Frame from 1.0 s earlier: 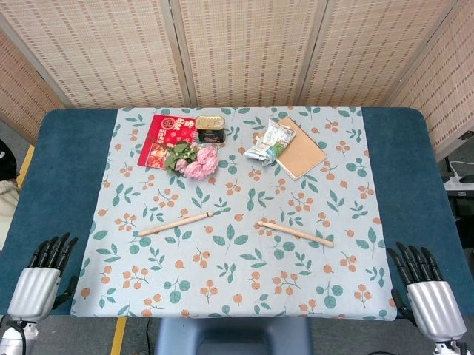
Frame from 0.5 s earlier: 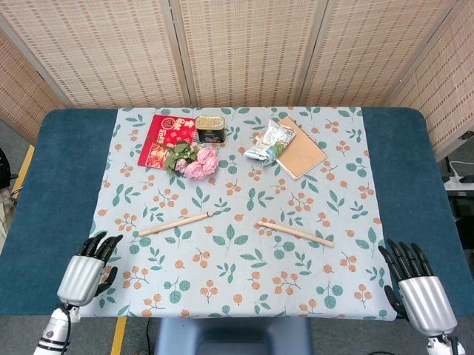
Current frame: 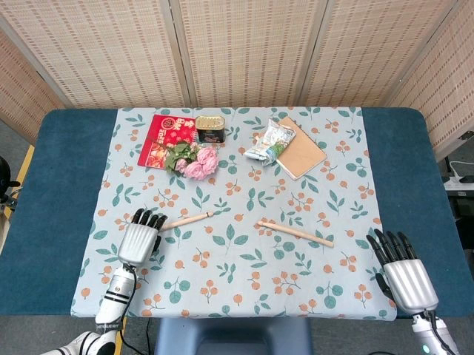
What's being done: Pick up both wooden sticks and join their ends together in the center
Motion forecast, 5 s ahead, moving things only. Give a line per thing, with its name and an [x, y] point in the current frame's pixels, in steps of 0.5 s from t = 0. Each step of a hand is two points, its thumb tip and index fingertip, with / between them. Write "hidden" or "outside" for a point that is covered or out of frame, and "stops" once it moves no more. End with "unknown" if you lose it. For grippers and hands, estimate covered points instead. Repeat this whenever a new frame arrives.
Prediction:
wooden stick: [176, 223] [175, 224] [174, 225] [171, 225] [169, 224] [168, 222] [163, 218] [159, 217] [157, 217] [156, 216] [154, 213]
wooden stick: [295, 233] [295, 233] [295, 233] [295, 233] [295, 233] [295, 233] [295, 233] [295, 233] [295, 234] [293, 234] [284, 233]
left robot hand: [159, 237]/[166, 216] [165, 234]/[169, 218] [165, 232]/[168, 219] [162, 230]/[165, 217] [160, 228]/[162, 217] [156, 227]/[159, 215] [148, 225]/[151, 212] [143, 223]/[145, 211] [142, 223]/[144, 211] [141, 223]/[143, 210] [140, 220]/[142, 207]
right robot hand: [377, 274]/[367, 236] [377, 273]/[367, 235] [378, 274]/[368, 237] [374, 274]/[363, 236] [364, 270]/[350, 234] [346, 264]/[333, 230] [319, 255]/[310, 226] [310, 242]/[307, 225] [306, 241]/[304, 226] [305, 240]/[303, 224] [299, 240]/[297, 226]

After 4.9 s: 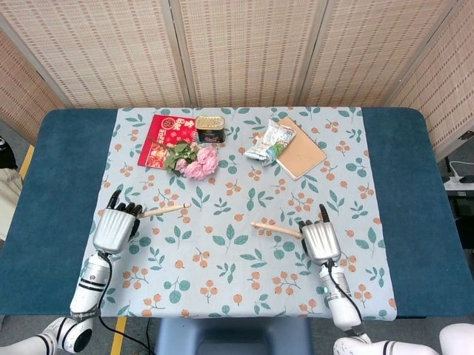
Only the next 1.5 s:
wooden stick: [152, 213] [161, 211] [198, 215] [210, 224]
wooden stick: [290, 232] [264, 238] [238, 234] [241, 226]
left robot hand: [139, 220]/[140, 207] [148, 219]/[150, 207] [182, 223]/[185, 212] [193, 232]/[196, 220]
right robot hand: [303, 239]/[301, 224] [283, 246]/[280, 233] [260, 241]/[256, 227] [261, 232]/[258, 220]

